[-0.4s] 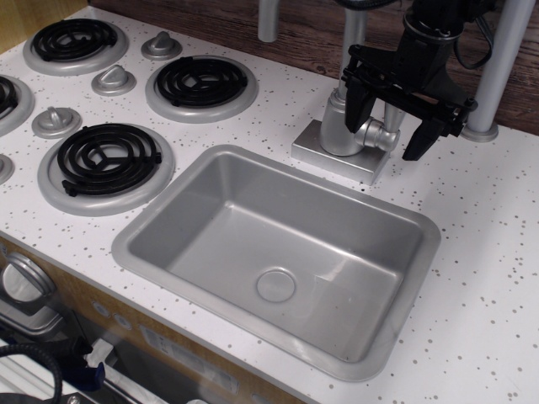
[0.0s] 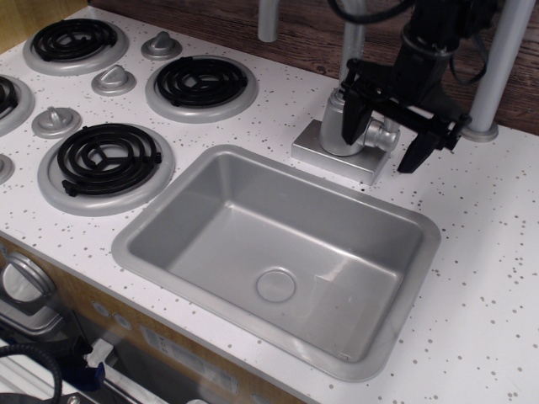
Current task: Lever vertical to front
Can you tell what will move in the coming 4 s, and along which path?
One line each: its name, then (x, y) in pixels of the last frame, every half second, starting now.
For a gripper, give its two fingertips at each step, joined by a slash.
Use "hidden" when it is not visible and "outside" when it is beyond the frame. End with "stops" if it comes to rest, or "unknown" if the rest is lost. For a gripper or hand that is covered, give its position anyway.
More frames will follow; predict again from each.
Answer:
silver faucet lever: (392, 116) (392, 116) (392, 116) (392, 116) (392, 117) (383, 137) (380, 147) stops
black robot gripper: (349, 142)/(403, 172) (358, 123)/(409, 155) (368, 104)/(415, 138) (376, 92)/(419, 123) (381, 99)/(406, 118) (363, 137)/(388, 152) (356, 161)/(382, 172) (351, 157)/(385, 171) (338, 142)/(392, 164)

